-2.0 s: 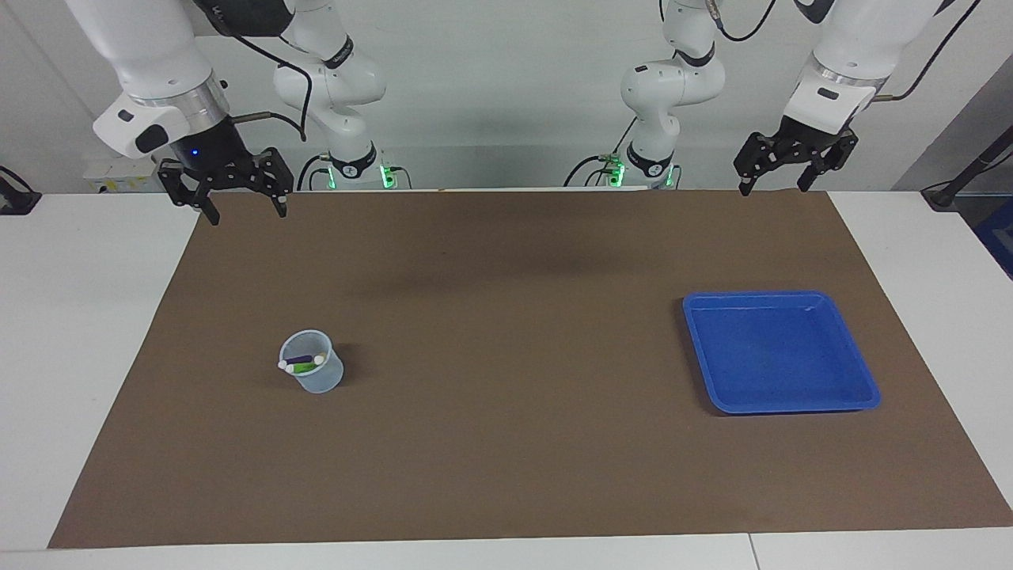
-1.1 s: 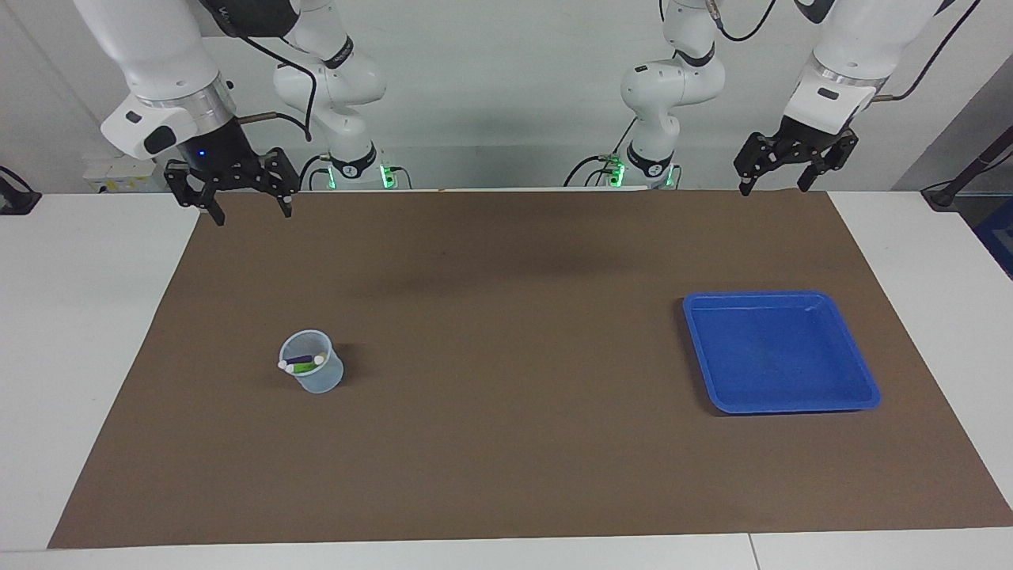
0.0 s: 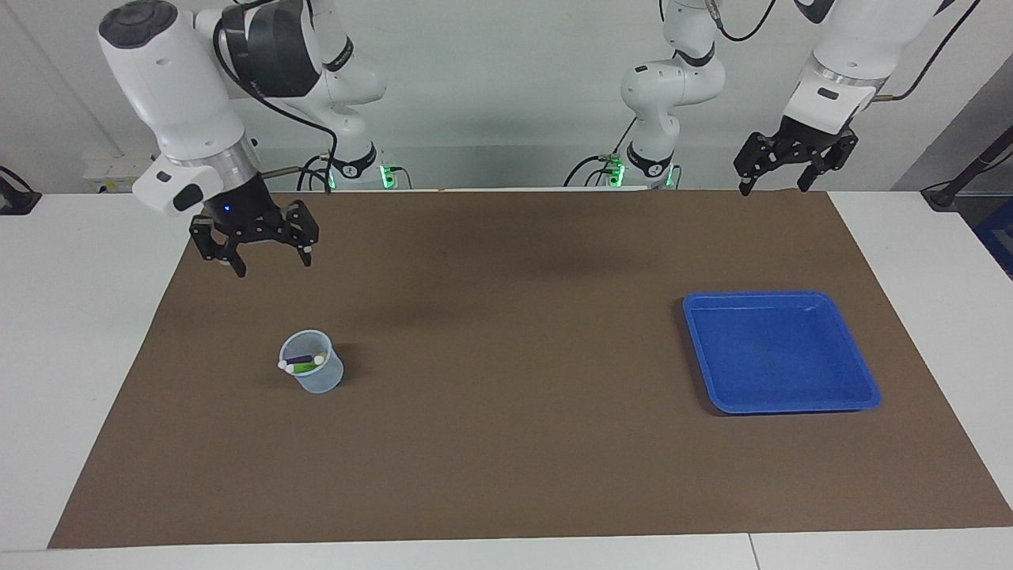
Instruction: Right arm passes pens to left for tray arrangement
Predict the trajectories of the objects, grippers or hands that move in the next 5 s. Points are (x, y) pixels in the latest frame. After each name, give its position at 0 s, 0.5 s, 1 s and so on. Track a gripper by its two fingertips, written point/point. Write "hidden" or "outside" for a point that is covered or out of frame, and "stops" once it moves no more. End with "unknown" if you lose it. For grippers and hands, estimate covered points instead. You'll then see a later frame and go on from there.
robot's right gripper: (244, 269)/(305, 260) (273, 333)/(330, 323) (296, 375)/(350, 363) (306, 381)/(357, 368) (302, 374)/(353, 362) (303, 374)/(344, 364) (310, 372)/(339, 364) (322, 365)/(330, 363) (324, 362)/(325, 362) (312, 364)/(344, 355) (313, 362)/(337, 356)

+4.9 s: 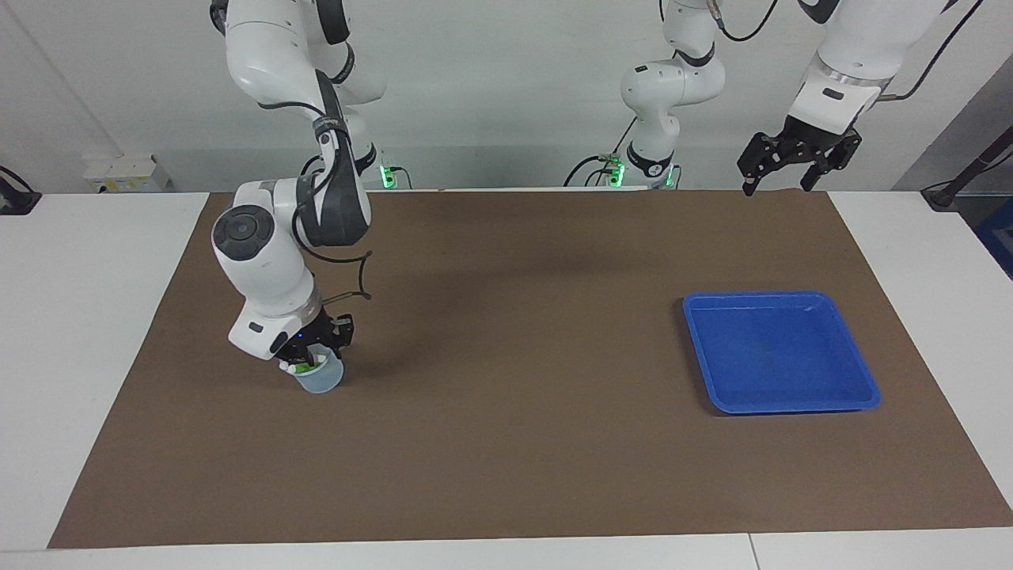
yellow pen: (321, 367) (321, 366) (320, 358) (318, 330) (316, 303) (353, 289) (410, 278) (482, 269) (533, 271) (564, 266) (578, 266)
robot's left gripper: (751, 191)/(805, 186) (752, 191)/(806, 186) (751, 191)/(805, 186) (749, 191)/(804, 186) (743, 195)/(796, 190) (755, 206)/(802, 199) (730, 240)/(756, 231) (655, 285)/(659, 268) (605, 290)/(601, 272) (596, 284)/(582, 256) (573, 277)/(566, 259)
robot's right gripper: (313, 363)/(338, 356) (318, 360)/(328, 357) (317, 353)/(327, 350) (308, 327)/(318, 324) (303, 297)/(314, 294) (334, 281)/(345, 279) (384, 272)/(393, 271) (458, 260)/(466, 260) (506, 260)/(513, 261) (547, 255)/(553, 257) (550, 254)/(555, 256)

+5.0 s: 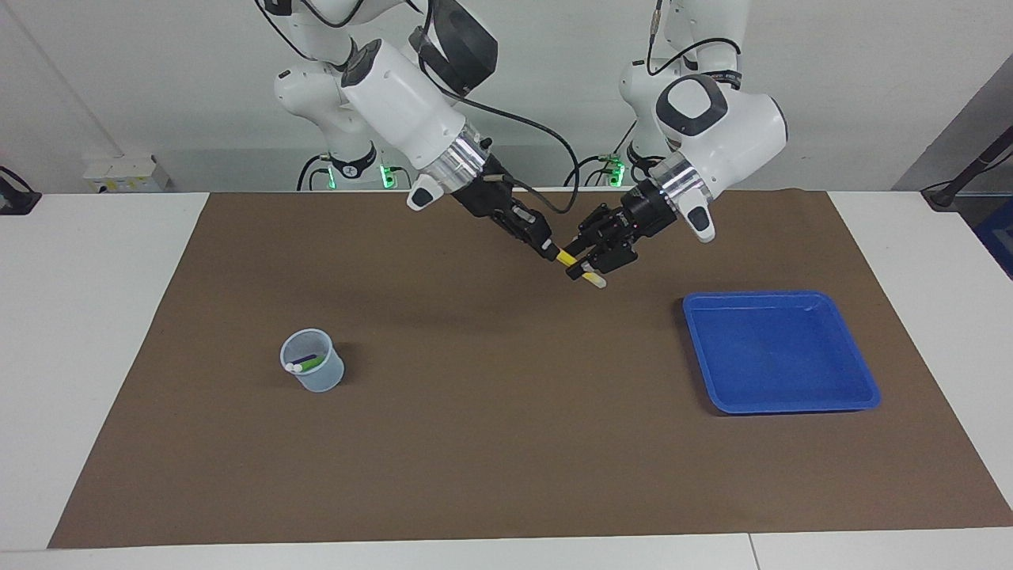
yellow pen: (578, 266) (578, 266) (579, 267) (586, 265) (595, 261) (634, 265) (678, 298) (707, 331) (723, 344) (732, 352) (731, 353)
robot's left gripper: (573, 277)/(566, 259) (583, 280)/(577, 267) (583, 277)/(580, 271) (594, 277)/(593, 271) (587, 272)/(590, 268) (625, 267)/(632, 265) (675, 302)/(683, 301) (709, 343)/(718, 343) (737, 354)/(746, 354) (726, 360)/(734, 359) (725, 360)/(740, 359)
robot's right gripper: (550, 254)/(555, 256) (550, 254)/(555, 256) (551, 253)/(556, 255) (534, 249)/(559, 259) (462, 272)/(504, 275) (385, 304)/(436, 296) (331, 342)/(385, 325) (296, 377)/(349, 356) (301, 390)/(352, 370) (293, 389)/(343, 370) (302, 381)/(351, 365)

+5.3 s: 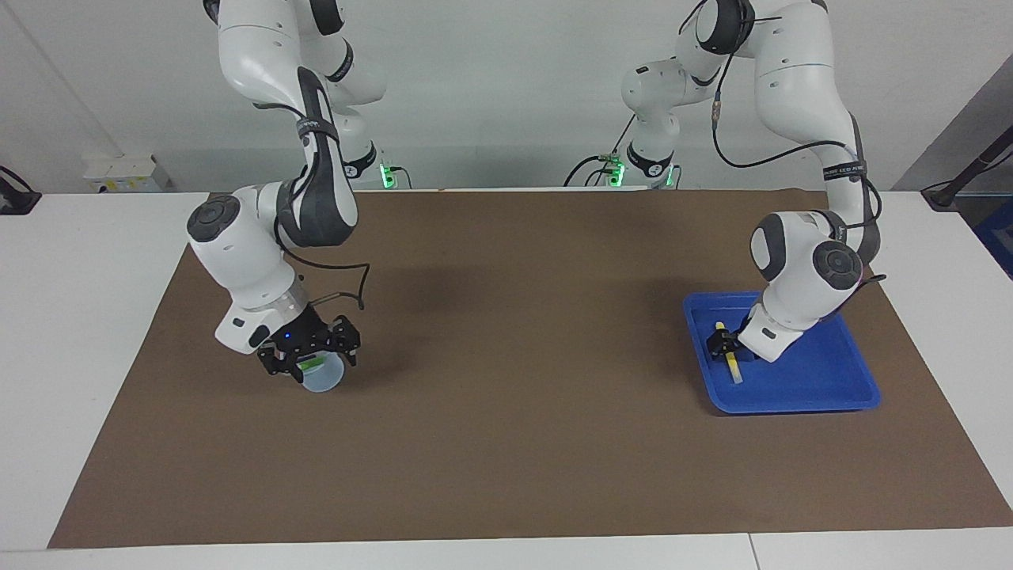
robot's left gripper: (718, 358)/(754, 357) (745, 348)/(789, 344) (767, 318)/(814, 312) (772, 286)/(820, 280) (764, 287)/(811, 281) (758, 288)/(799, 282) (753, 266)/(795, 261) (751, 257)/(793, 252) (746, 256)/(789, 252) (759, 242)/(811, 234) (753, 241)/(802, 235)
robot's right gripper: (304, 380)/(352, 364) (305, 380)/(354, 364) (300, 383)/(350, 365) (294, 384)/(344, 366) (296, 381)/(344, 366) (303, 377)/(351, 364) (308, 371)/(347, 361) (289, 372)/(324, 362) (298, 372)/(324, 364) (304, 371)/(318, 367) (301, 375)/(316, 370)

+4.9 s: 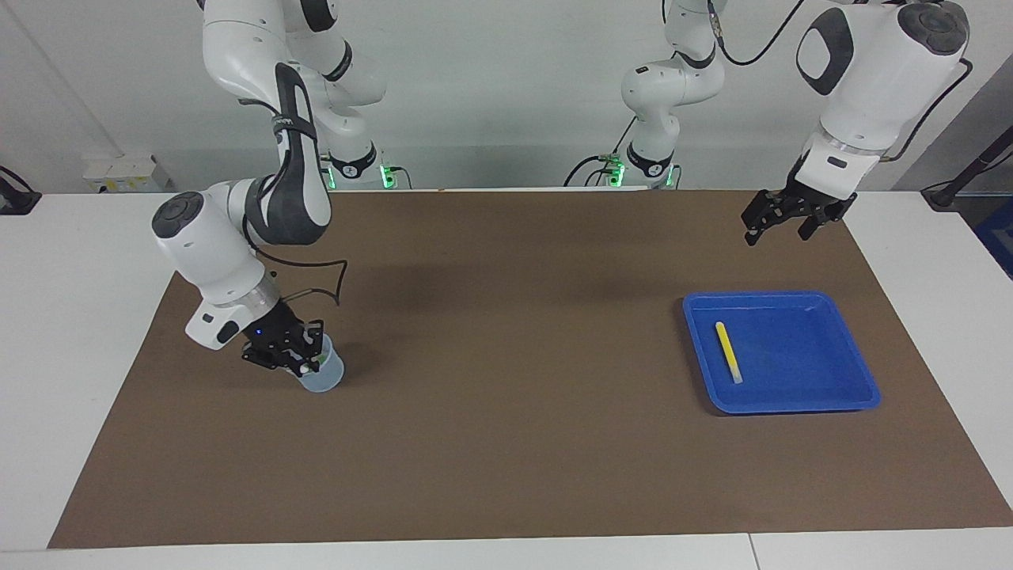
green pen: (313, 364) (313, 363) (313, 360) (310, 343) (306, 326) (309, 300) (346, 292) (431, 275) (502, 265) (552, 257) (572, 255)
robot's left gripper: (754, 241)/(803, 235) (755, 240)/(804, 234) (763, 230)/(815, 223) (758, 220)/(812, 214) (757, 219)/(811, 213) (759, 219)/(812, 212) (761, 224)/(813, 216) (718, 237)/(745, 222) (672, 245)/(668, 219) (634, 257)/(616, 230) (606, 256)/(587, 228)
robot's right gripper: (302, 374)/(316, 370) (304, 375)/(313, 372) (305, 372)/(314, 369) (297, 349)/(307, 346) (291, 315)/(301, 311) (297, 298)/(307, 295) (363, 284)/(373, 282) (413, 273)/(422, 273) (476, 262)/(483, 264) (517, 254)/(521, 257) (540, 249)/(545, 252)

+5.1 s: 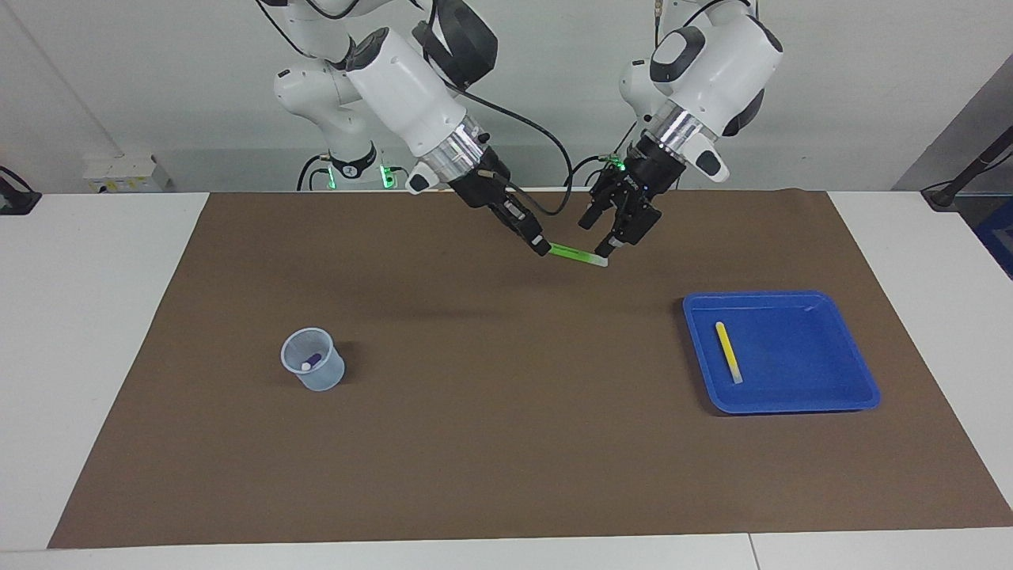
green pen: (575, 255) (587, 250) (587, 249) (589, 247) (592, 247) (599, 243) (598, 234) (628, 247) (675, 270) (721, 313) (761, 329)
robot's left gripper: (602, 255)/(584, 229) (591, 266)/(575, 243) (593, 262)/(577, 240) (592, 256)/(588, 250) (594, 256)/(589, 250) (606, 254)/(604, 249) (601, 242)/(603, 239) (624, 244)/(628, 241) (673, 278)/(679, 276) (717, 320)/(725, 318) (766, 336)/(774, 334)
robot's right gripper: (542, 248)/(546, 251) (553, 244)/(558, 247) (554, 244)/(558, 247) (555, 243)/(559, 246) (554, 243)/(559, 247) (523, 247)/(543, 260) (446, 274)/(486, 279) (359, 304)/(408, 298) (297, 337)/(350, 318) (277, 369)/(330, 347) (280, 385)/(331, 365)

